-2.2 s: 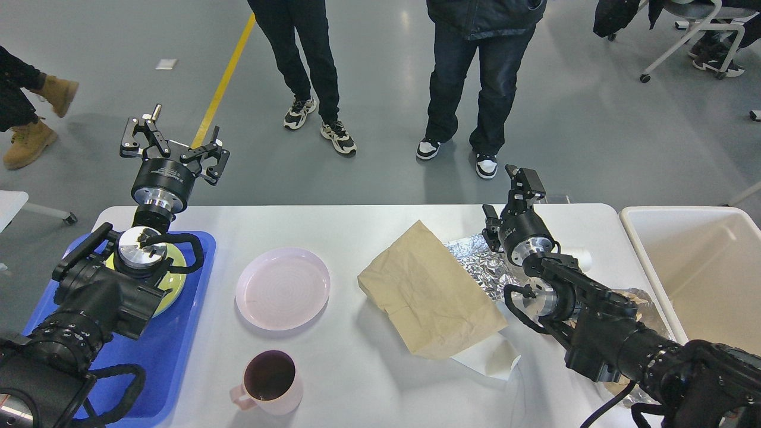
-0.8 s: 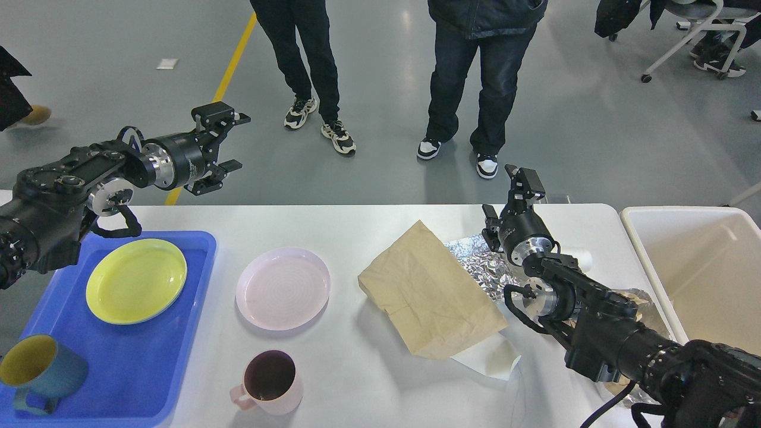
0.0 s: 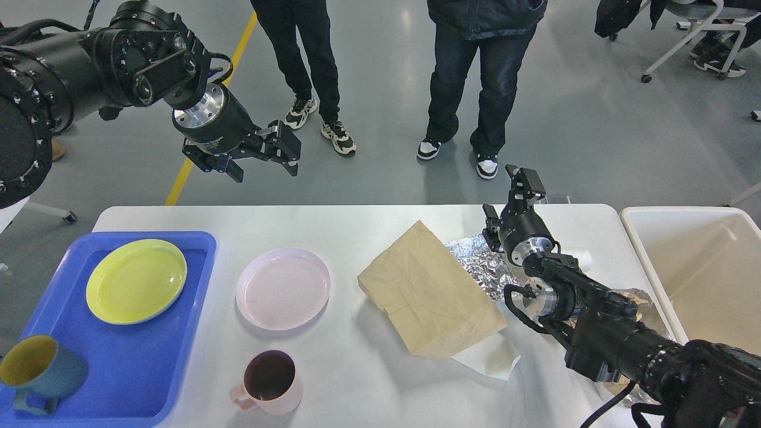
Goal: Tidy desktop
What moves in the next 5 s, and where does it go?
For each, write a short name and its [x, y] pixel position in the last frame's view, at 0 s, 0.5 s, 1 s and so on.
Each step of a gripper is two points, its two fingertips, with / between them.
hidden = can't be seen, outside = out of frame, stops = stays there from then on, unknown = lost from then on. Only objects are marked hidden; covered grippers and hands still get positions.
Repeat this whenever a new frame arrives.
pink mug: [271, 382] [271, 382] [271, 382] [271, 382] [271, 382] [271, 382] [271, 382] [271, 382] [271, 367] [273, 264] [248, 204]
robot's left gripper: [293, 167]/[243, 173] [304, 221]/[253, 212] [295, 235]/[240, 220] [284, 337]/[233, 325] [279, 361]/[229, 350] [277, 366]/[230, 355] [264, 372]/[236, 365] [250, 380]/[241, 377] [248, 375]/[248, 375] [254, 259]/[254, 259] [207, 170]/[207, 170]

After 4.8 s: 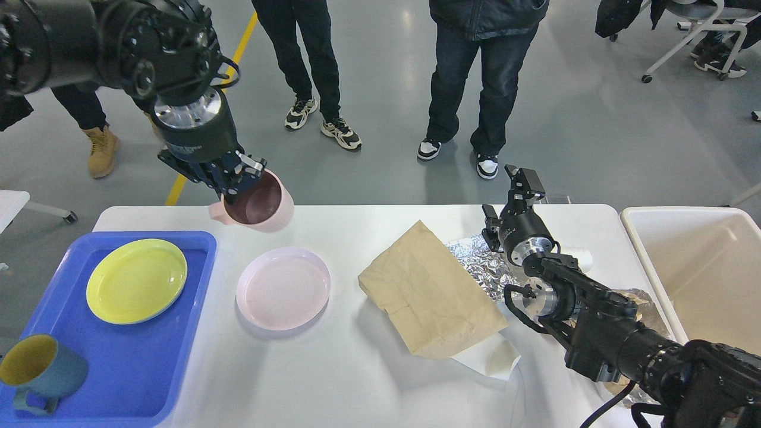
pink mug: [257, 202] [231, 208] [97, 294] [107, 320] [118, 345] [126, 361] stops
robot's left gripper: [222, 187]/[222, 187] [198, 202]/[198, 202] [59, 299]/[59, 299] [67, 340]/[67, 340] [85, 358]/[85, 358] [107, 367]/[80, 379] [92, 323]/[30, 340] [173, 177]/[114, 174] [199, 187]/[143, 180] [236, 266]/[188, 265] [252, 282]/[208, 281]

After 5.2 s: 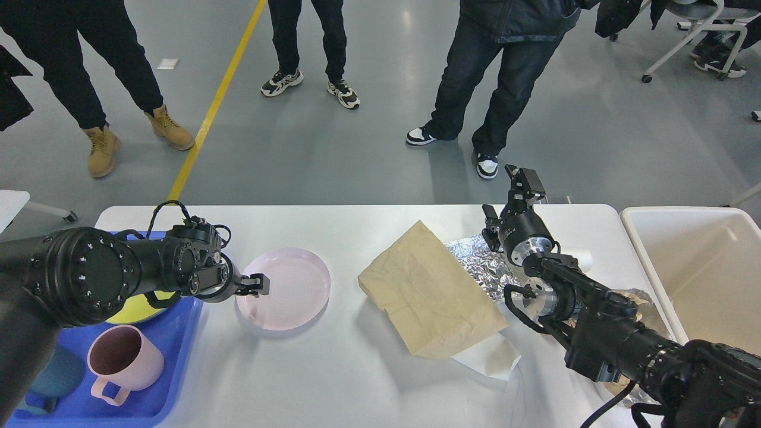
pink plate: [283, 289] [283, 289] [283, 289] [283, 297] [279, 310] [262, 284] [242, 233] [221, 182] [128, 218] [128, 245] [140, 266]
robot's left gripper: [252, 288]/[208, 288] [257, 300]/[219, 302] [252, 304]/[226, 306] [246, 310]/[236, 311] [236, 314]/[236, 314] [218, 279]/[218, 279] [193, 189]/[193, 189] [167, 170]/[167, 170] [58, 226]/[58, 226] [72, 266]/[72, 266] [88, 272]/[73, 278]

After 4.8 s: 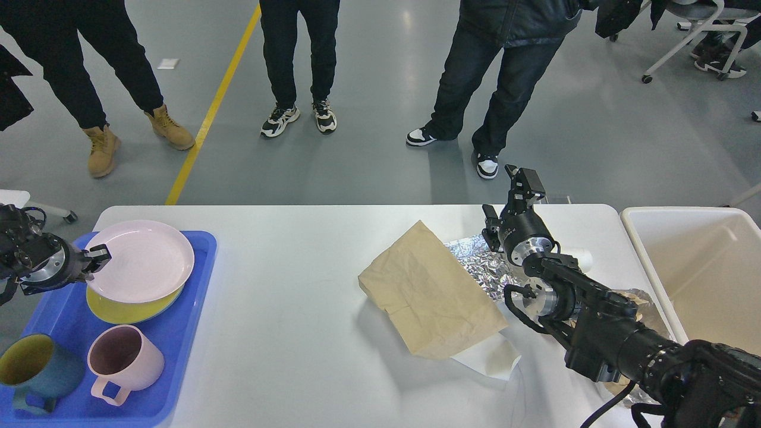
pink plate: [139, 262] [141, 275] [136, 281] stops
robot's left gripper: [82, 274]/[80, 275] [101, 267]/[60, 284] [89, 200]/[37, 222] [146, 94]/[112, 126] [197, 33]/[203, 84] [182, 16]/[218, 63] [158, 11]/[202, 55] [149, 9]/[193, 53] [168, 104]/[203, 141] [187, 148]/[219, 182] [199, 158]/[230, 192]

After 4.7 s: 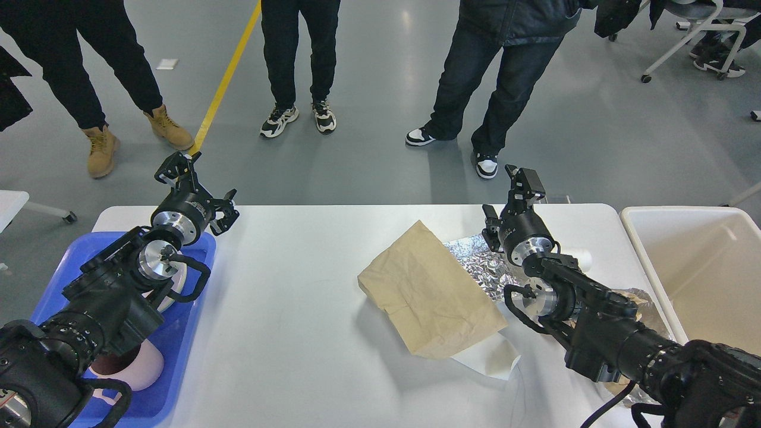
robot's right gripper: [505, 165]/[484, 201] [505, 165]/[484, 201] [505, 165]/[484, 201] [507, 164]/[486, 200] [508, 156]/[486, 193] [534, 149]/[504, 183] [558, 123]/[527, 158] [521, 90]/[522, 133] [520, 205]/[567, 215] [519, 172]/[575, 176] [501, 143]/[562, 144]

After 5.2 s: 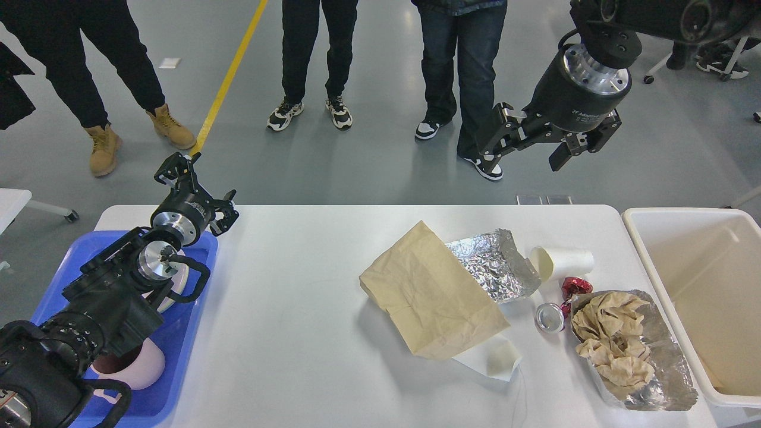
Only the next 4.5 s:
robot's right gripper: [489, 170]/[550, 167] [487, 159]/[549, 155] [488, 149]/[551, 145] [493, 137]/[557, 133] [493, 138]/[557, 134] [499, 132]/[563, 129] [487, 137]/[549, 132] [474, 130]/[536, 126] [445, 173]/[499, 173] [437, 213]/[481, 217]

